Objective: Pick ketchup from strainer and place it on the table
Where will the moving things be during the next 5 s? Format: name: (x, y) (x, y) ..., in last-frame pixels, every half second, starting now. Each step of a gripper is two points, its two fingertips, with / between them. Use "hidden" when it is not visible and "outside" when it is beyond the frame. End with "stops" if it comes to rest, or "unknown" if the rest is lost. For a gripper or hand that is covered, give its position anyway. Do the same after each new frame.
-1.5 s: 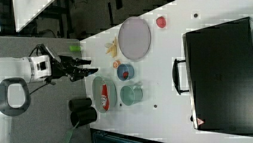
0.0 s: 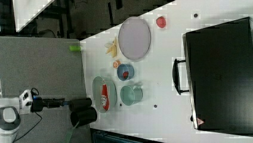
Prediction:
red ketchup bottle: (105, 96) (105, 96) (105, 96) (105, 96) (102, 96) (92, 95) (83, 94) (72, 90) (86, 68) (115, 56) (136, 73)
black robot gripper: (65, 100)/(69, 103) (80, 102)/(85, 103) (94, 103)/(101, 103) (99, 103)/(105, 102) (100, 102)/(105, 102) (91, 101)/(96, 101) (83, 100)/(87, 101) (72, 97)/(76, 97) (85, 74)/(90, 78) (112, 62)/(118, 68) (132, 78)/(137, 84)

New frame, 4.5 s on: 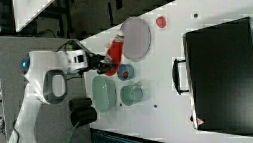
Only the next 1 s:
red ketchup bottle: (115, 55) (136, 72) (147, 78)
black robot gripper: (111, 62)/(117, 67) (131, 78)/(136, 83) (142, 82)/(147, 88)

